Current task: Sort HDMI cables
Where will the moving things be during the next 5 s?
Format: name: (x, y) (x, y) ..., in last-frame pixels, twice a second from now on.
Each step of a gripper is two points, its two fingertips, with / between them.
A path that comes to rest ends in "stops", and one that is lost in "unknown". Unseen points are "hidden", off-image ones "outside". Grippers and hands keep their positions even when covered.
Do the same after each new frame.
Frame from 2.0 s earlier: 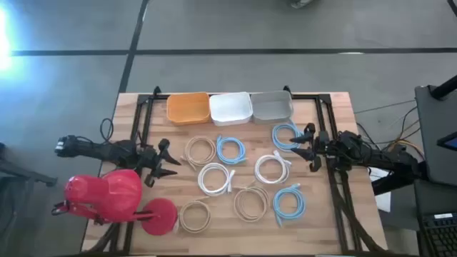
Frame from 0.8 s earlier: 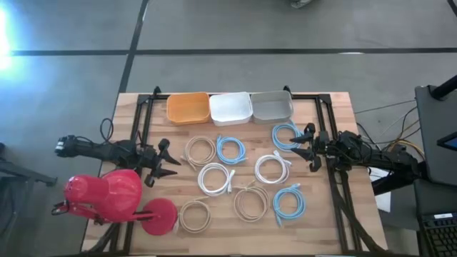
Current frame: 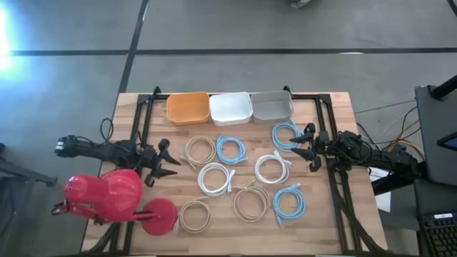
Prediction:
robot's left gripper: (181, 165)/(178, 174) (181, 165)/(178, 174) (181, 165)/(178, 174) (181, 165)/(178, 174) (181, 165)/(178, 174) (181, 165)/(178, 174) (181, 166)/(178, 174) (180, 170)/(176, 178) (181, 145)/(182, 153) (177, 133)/(180, 139) (180, 134)/(185, 139)
robot's right gripper: (291, 149)/(290, 141) (291, 149)/(290, 141) (291, 149)/(290, 141) (291, 149)/(290, 141) (291, 149)/(290, 141) (291, 149)/(290, 141) (291, 149)/(290, 141) (291, 149)/(290, 140) (293, 146)/(292, 138) (299, 119)/(303, 114) (291, 122)/(294, 117)

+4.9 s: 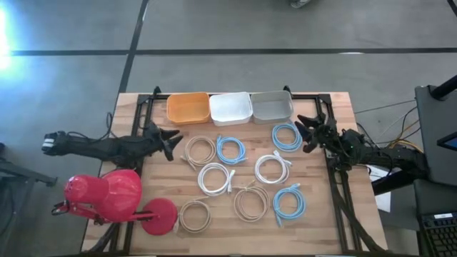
beige coiled cable: (199, 151) (199, 151) (199, 151) (199, 151) (200, 142) (195, 115) (191, 105) stops
robot's left gripper: (180, 133)/(184, 138) (187, 141)/(192, 145) (186, 144)/(192, 149) (189, 149)/(189, 149) (189, 129)/(189, 129) (177, 100)/(178, 100) (186, 93)/(186, 93) (182, 97)/(183, 97) (179, 93)/(183, 96) (198, 106)/(201, 111) (208, 155)/(208, 161)
robot's right gripper: (294, 122)/(297, 116) (281, 120)/(284, 114) (266, 122)/(270, 116) (252, 123)/(257, 117) (245, 122)/(250, 116) stops

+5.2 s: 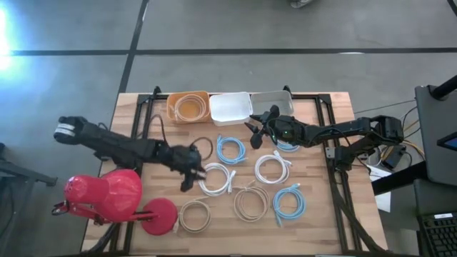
beige coiled cable: (194, 216) (195, 216) (195, 215) (193, 197) (192, 151) (187, 107) stops
robot's left gripper: (205, 172)/(205, 178) (197, 193)/(197, 201) (194, 195)/(195, 204) (194, 187)/(194, 188) (184, 134)/(185, 136) (179, 100)/(181, 101) (182, 95)/(183, 96) (180, 91)/(184, 94) (189, 94)/(194, 98) (220, 134)/(220, 140) (221, 133)/(222, 140)
robot's right gripper: (245, 123)/(249, 117) (245, 123)/(249, 117) (245, 124)/(249, 117) (245, 124)/(249, 117) (245, 124)/(249, 117) (245, 123)/(250, 117) (245, 123)/(250, 117) (245, 124)/(250, 118) (245, 124)/(250, 118) (244, 150)/(246, 143) (245, 163)/(246, 155)

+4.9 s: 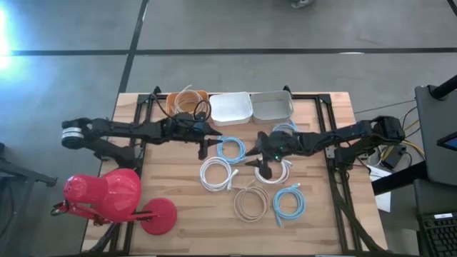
beige coiled cable: (251, 203) (251, 203) (251, 203) (251, 203) (251, 201) (250, 199) (244, 184) (230, 159) (229, 158) stops
robot's left gripper: (221, 134)/(222, 140) (224, 130)/(224, 136) (224, 128)/(225, 135) (224, 129)/(225, 135) (223, 130)/(224, 136) (222, 132)/(223, 138) (222, 136)/(224, 141) (222, 153)/(222, 158) (219, 147)/(221, 152) stops
robot's right gripper: (245, 163)/(245, 155) (248, 171)/(247, 163) (253, 183)/(252, 175) (253, 192)/(252, 183) (246, 189)/(244, 180) (247, 191)/(244, 184) (243, 174)/(242, 172) (235, 147)/(235, 145) stops

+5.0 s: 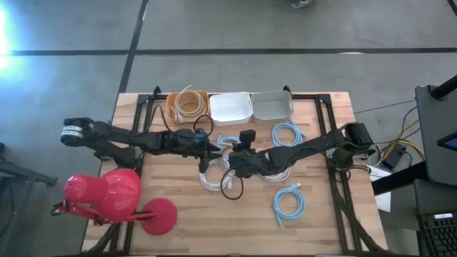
beige coiled cable: (226, 156) (226, 156) (222, 154) (222, 149) (221, 145) (201, 114) (197, 104) (194, 104) (190, 105) stops
robot's left gripper: (220, 149)/(221, 155) (220, 152)/(221, 157) (221, 150)/(222, 156) (221, 150)/(221, 151) (217, 141)/(218, 142) (193, 100)/(194, 101) (196, 100)/(197, 101) (187, 100)/(189, 101) (181, 100)/(185, 102) (176, 98)/(183, 102) (187, 112)/(190, 118)
robot's right gripper: (233, 146)/(233, 144) (233, 146)/(233, 144) (226, 144)/(227, 142) (227, 144)/(227, 142) (227, 144)/(229, 137) (230, 139)/(233, 133) (230, 138)/(233, 132) (230, 138)/(233, 132) (228, 143)/(229, 137) (237, 147)/(238, 140) (249, 163)/(249, 157)

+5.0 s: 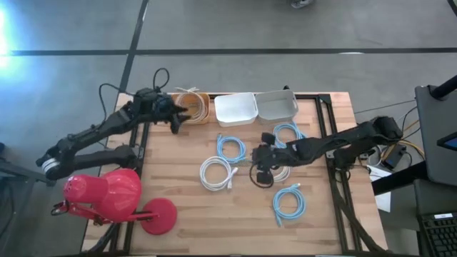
blue coiled cable: (231, 150) (231, 150) (230, 149) (230, 143) (233, 129) (236, 115) (239, 104) (238, 99) (236, 100) (236, 104) (236, 104)
robot's left gripper: (186, 109)/(189, 116) (199, 133)/(199, 140) (198, 138)/(198, 145) stops
robot's right gripper: (250, 161)/(250, 155) (234, 167)/(234, 162) (230, 164)/(230, 160) (228, 161)/(229, 156) (232, 159)/(232, 157) (236, 147)/(236, 145) (235, 116)/(236, 115) (233, 113)/(233, 111) (231, 114)/(232, 110) (232, 116)/(235, 110) (254, 131)/(258, 126)

